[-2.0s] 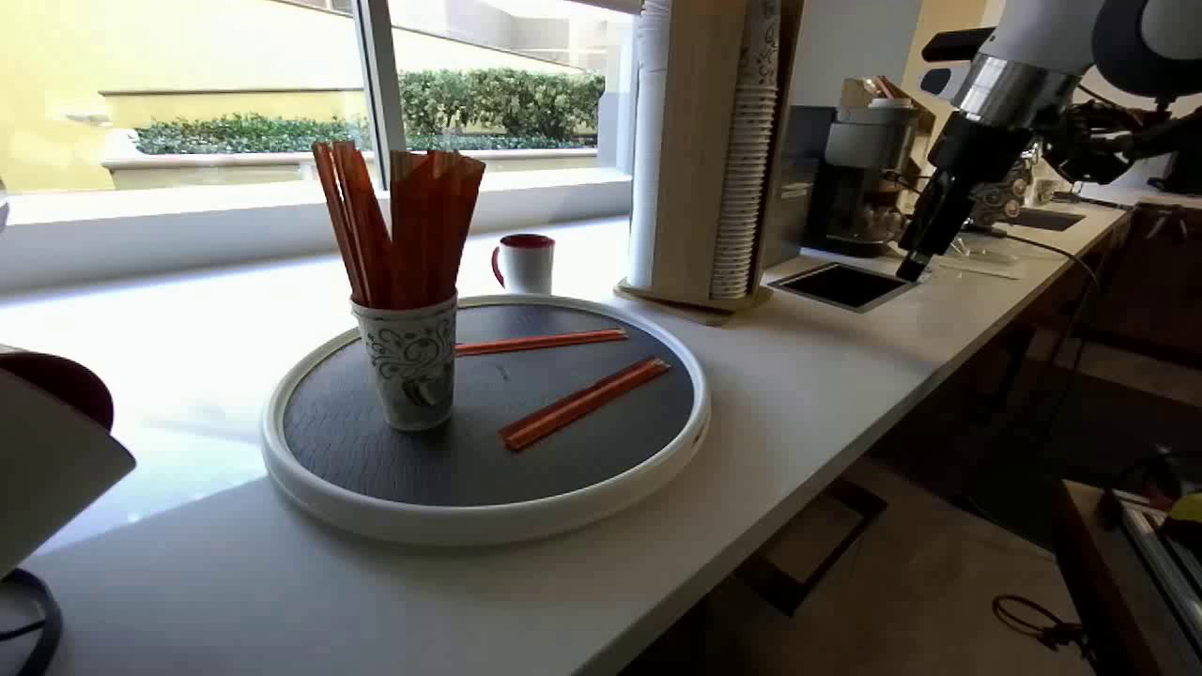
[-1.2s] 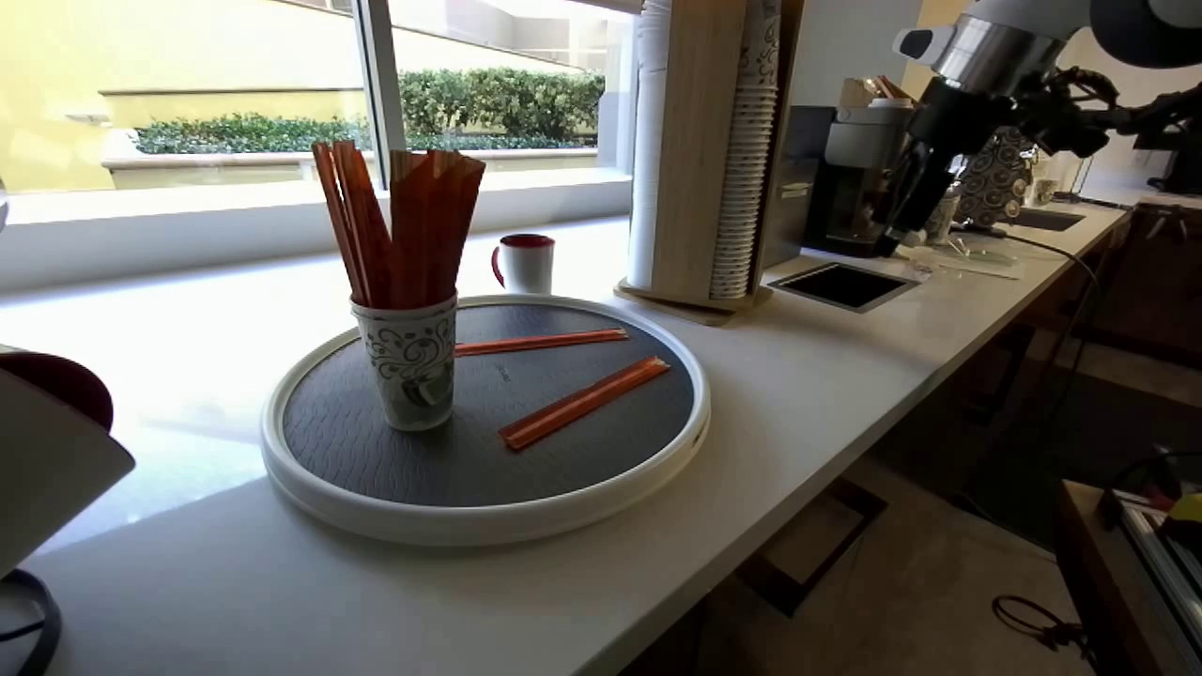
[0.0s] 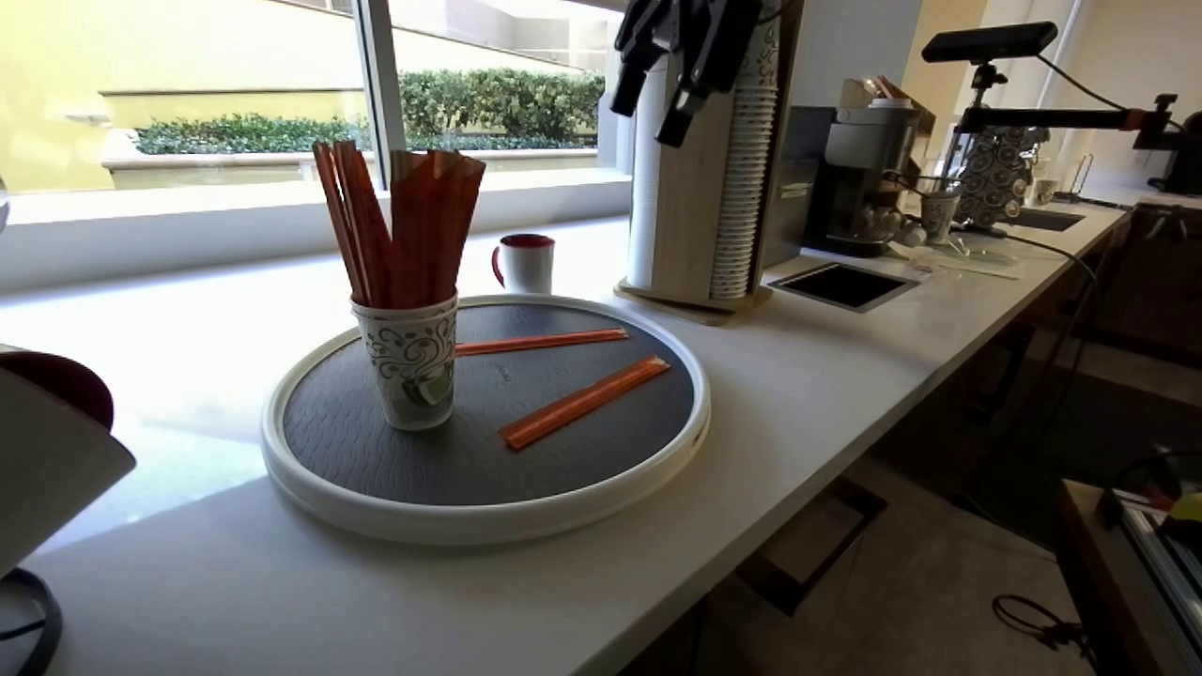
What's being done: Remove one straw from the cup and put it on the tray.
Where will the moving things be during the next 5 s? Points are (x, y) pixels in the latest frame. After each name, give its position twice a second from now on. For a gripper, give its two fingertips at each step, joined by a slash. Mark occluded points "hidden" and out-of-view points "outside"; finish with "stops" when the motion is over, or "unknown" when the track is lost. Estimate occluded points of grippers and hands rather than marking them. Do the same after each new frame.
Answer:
gripper: (622, 115)/(665, 145) (562, 100)/(613, 125) (552, 95)/(604, 121) (504, 105)/(557, 135) (452, 127)/(493, 156) (422, 147)/(456, 173) (425, 164)/(445, 179) (431, 170)/(443, 179) (429, 171)/(440, 179) (435, 165)/(446, 173) (447, 170)/(451, 172)

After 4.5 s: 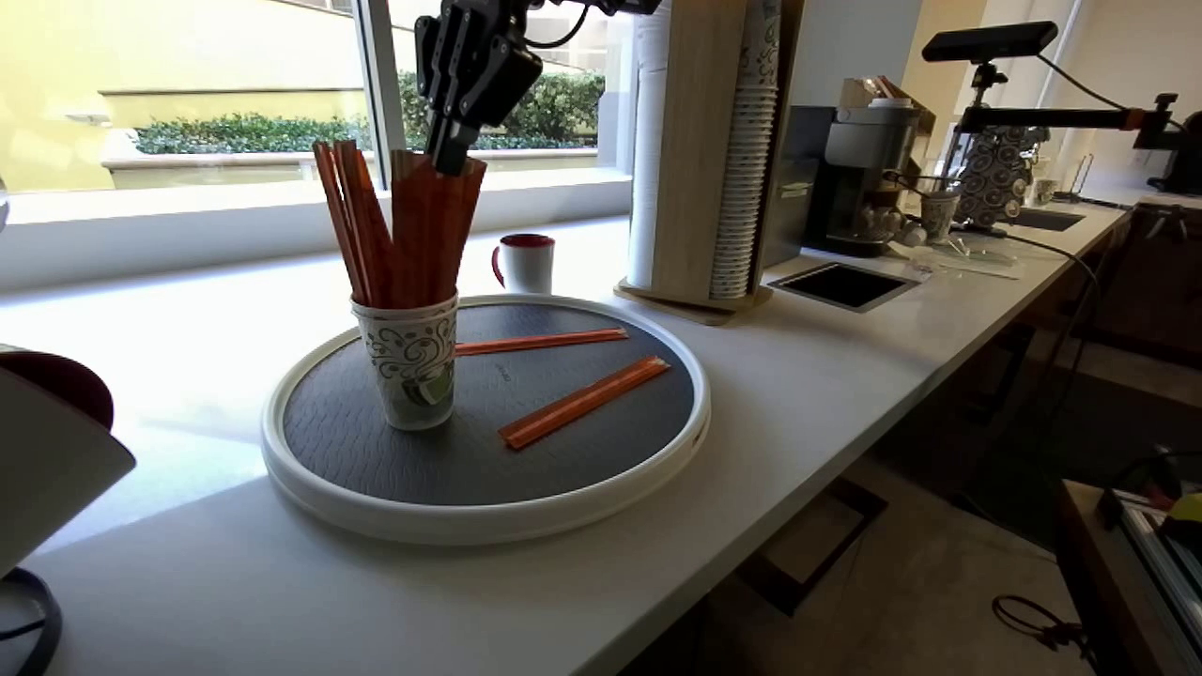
orange wrapped straw: (430, 284) (430, 279) (430, 274) (432, 231) (430, 178) (390, 97) (351, 15) (382, 2) (438, 5) (487, 16) (503, 150)
gripper: (436, 166)/(446, 172) (447, 169)/(451, 172) (444, 153)/(449, 156) (448, 109)/(453, 111) (445, 51)/(450, 52) outside outside outside outside outside (581, 128)/(579, 123)

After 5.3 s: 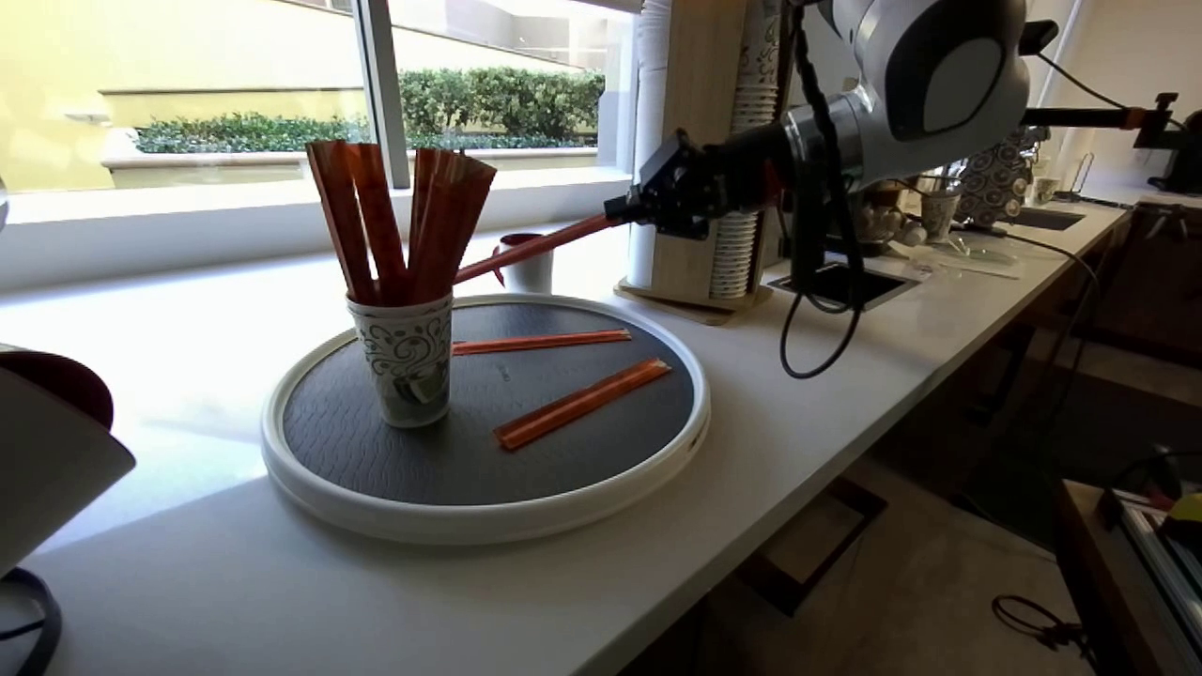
orange wrapped straw: (530, 248) (551, 269) (549, 287) (545, 320) (547, 322) (550, 337) (554, 362) stops
gripper: (605, 220)/(604, 215) (629, 239)/(627, 236) (625, 256)/(623, 252) (619, 287)/(617, 283) (620, 285)/(618, 280) (633, 307)/(618, 283) (652, 321)/(622, 270) (663, 310)/(629, 258) (716, 303)/(673, 262) (777, 290)/(731, 275) (865, 101)/(828, 83)

